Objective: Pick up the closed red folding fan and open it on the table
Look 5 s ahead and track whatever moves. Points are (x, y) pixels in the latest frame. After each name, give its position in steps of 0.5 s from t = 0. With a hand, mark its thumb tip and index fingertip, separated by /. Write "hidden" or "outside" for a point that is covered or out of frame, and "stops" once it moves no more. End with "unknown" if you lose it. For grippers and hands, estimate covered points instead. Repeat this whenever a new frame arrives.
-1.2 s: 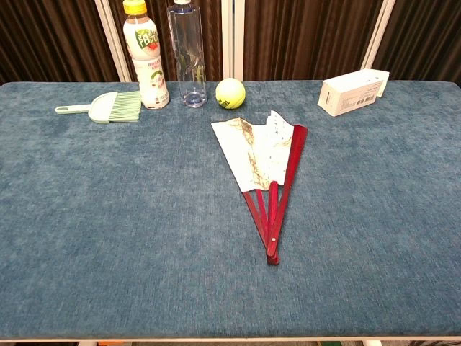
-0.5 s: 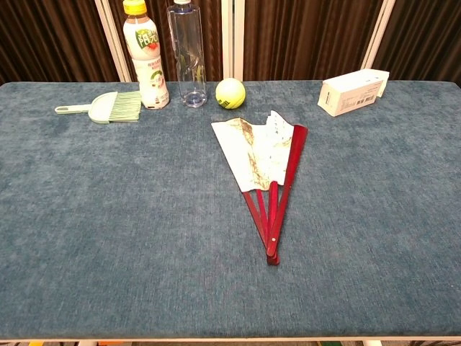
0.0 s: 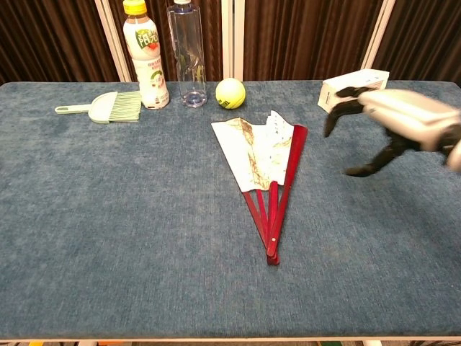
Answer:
red folding fan: (262, 168) (259, 167) (251, 163) (241, 152) (230, 126) (217, 66) (196, 42) (185, 43) (184, 45) (190, 45) (210, 57)
left robot hand: outside outside outside outside outside (133, 100)/(138, 42) (176, 91)/(161, 48) (176, 76)/(154, 54) (166, 62)/(147, 58) (132, 84)/(112, 71) (101, 95)/(86, 84)
right robot hand: (344, 172)/(326, 136) (299, 181)/(284, 150) (277, 175)/(265, 154) (263, 153)/(253, 146) (247, 117)/(240, 111) (219, 43)/(213, 35) (192, 14)/(189, 7) (181, 11)/(180, 4) (181, 6)/(181, 1) (228, 1)/(230, 0) (278, 24)/(281, 16)

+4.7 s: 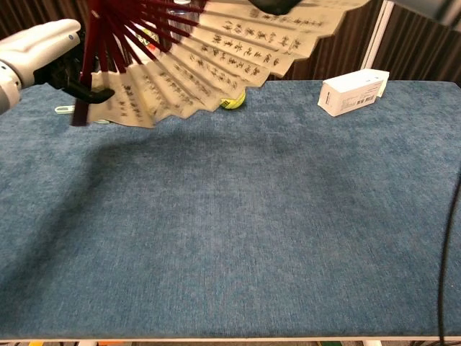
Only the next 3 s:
red folding fan: (194, 47) (220, 63) (241, 95) (250, 131) (257, 165) (261, 187) (261, 187)
left robot hand: (114, 92)/(97, 78) (92, 97)/(79, 88) (101, 116)/(89, 103) (115, 143)/(114, 110) (123, 169)/(148, 110) (115, 164)/(148, 88) (96, 133)/(118, 56)
right robot hand: (252, 1)/(256, 0) (295, 38)/(298, 27) (346, 82)/(325, 65) (377, 131)/(326, 83) (416, 157)/(352, 87) (447, 159)/(389, 77) (460, 137)/(419, 58)

